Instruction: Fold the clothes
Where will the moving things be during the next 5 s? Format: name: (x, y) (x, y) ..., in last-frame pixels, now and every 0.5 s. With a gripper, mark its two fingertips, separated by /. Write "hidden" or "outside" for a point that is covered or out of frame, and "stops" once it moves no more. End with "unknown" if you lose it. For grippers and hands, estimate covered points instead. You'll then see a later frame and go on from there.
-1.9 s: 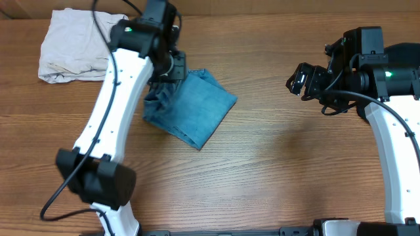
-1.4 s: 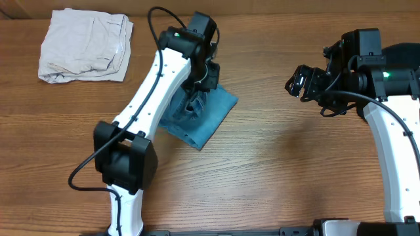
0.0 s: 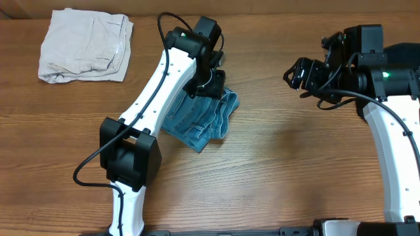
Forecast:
robot's left gripper: (203, 94)/(218, 96) (135, 89)/(163, 76) (126, 91)/(153, 76) (125, 93)/(153, 78) (125, 93)/(153, 78) (125, 93)/(153, 78) (125, 94)/(153, 80) (125, 93)/(153, 79) (125, 93)/(153, 79) (125, 93)/(153, 80) (155, 82)/(181, 79)
robot's right gripper: (284, 76)/(307, 85) (260, 69)/(260, 69) (205, 85)/(206, 85) (226, 108)/(226, 108) (227, 87)/(227, 87) (201, 134)/(201, 134) (235, 145)/(235, 145) (201, 99)/(201, 99) (184, 130)/(184, 130) (213, 116)/(214, 116) (212, 100)/(238, 109)

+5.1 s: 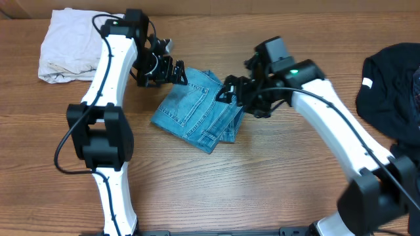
blue denim shorts: (200, 109) (200, 109) (205, 111) (204, 104) (182, 83) (144, 57) (121, 41) (106, 36) (92, 29) stops
robot's left gripper: (160, 85)/(186, 83) (159, 91)/(182, 89) (173, 101)/(188, 100) (188, 101)/(189, 101) (161, 85)/(162, 85) (119, 54)/(120, 54) (99, 36)/(100, 36) (75, 31)/(77, 31) (70, 27)/(71, 27) (72, 25)/(74, 25) (76, 27)/(78, 27)
robot's right gripper: (218, 100)/(244, 109) (261, 91)/(287, 97) (269, 97)/(296, 101) (270, 97)/(298, 101) (273, 96)/(302, 101) (275, 95)/(305, 100) stops

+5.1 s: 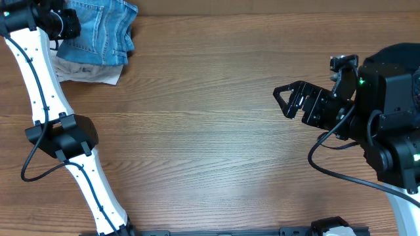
blue denim shorts: (94, 30) (90, 24) (93, 26) (96, 28) (98, 30) (91, 33) (87, 35) stops
robot's left gripper: (76, 27)/(78, 27) (71, 20)/(73, 20) (66, 11)/(67, 10) (74, 19)/(76, 19) (81, 29)/(83, 28) (52, 32)/(69, 28) (42, 33)/(58, 28) (67, 36)/(67, 36) (59, 55)/(61, 54) outside (97, 27)/(107, 24)
robot's right gripper: (276, 93)/(305, 101) (275, 93)/(304, 103) (275, 94)/(304, 103) (275, 94)/(304, 103) (275, 94)/(304, 103) (275, 96)/(304, 105) (275, 97)/(304, 107) (275, 97)/(304, 107) (276, 98)/(305, 108) (276, 99)/(305, 109) (276, 103)/(306, 113)

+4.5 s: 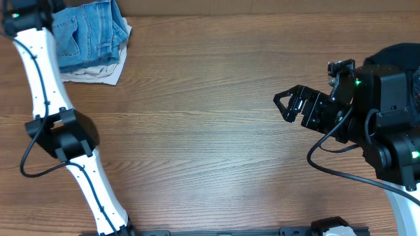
robot's left gripper: outside (97, 27)/(107, 24) (86, 13)/(99, 10) (39, 4)/(50, 1) (43, 46)/(60, 39) outside (52, 6)/(52, 6) (68, 29)/(73, 27) (53, 0)/outside (58, 51)/(58, 51) (51, 84)/(52, 83)

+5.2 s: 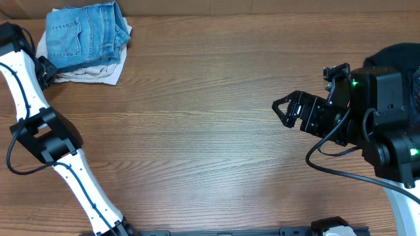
robot's left gripper: (49, 85)/(49, 85) (35, 46)/(35, 45) (55, 64)/(56, 63) (46, 61)/(49, 58) (37, 17)/(44, 9) outside/(35, 9) outside/(69, 83) (68, 141)/(132, 156) (65, 138)/(126, 148) stops
robot's right gripper: (274, 106)/(302, 115) (274, 106)/(302, 115) (274, 106)/(302, 115) (273, 104)/(303, 114) (284, 95)/(315, 102) (304, 98)/(340, 107) (328, 142)/(368, 146) (342, 174)/(381, 173) (338, 153)/(378, 155) stops

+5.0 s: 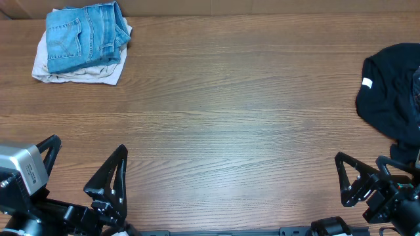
robot's left gripper: (62, 138)/(124, 147) (62, 138)/(124, 147) (62, 138)/(124, 147) (62, 138)/(124, 147) (62, 138)/(124, 147) (62, 138)/(124, 147) (62, 138)/(124, 147) (62, 138)/(124, 147) (62, 138)/(124, 147) (62, 138)/(124, 147) (59, 127)/(116, 134)
robot's right gripper: (338, 153)/(378, 156) (343, 151)/(385, 157) (326, 132)/(363, 137) (299, 131)/(329, 132) (296, 135)/(329, 129) (296, 133)/(329, 126) (294, 134)/(326, 126) (292, 136)/(324, 131) stops

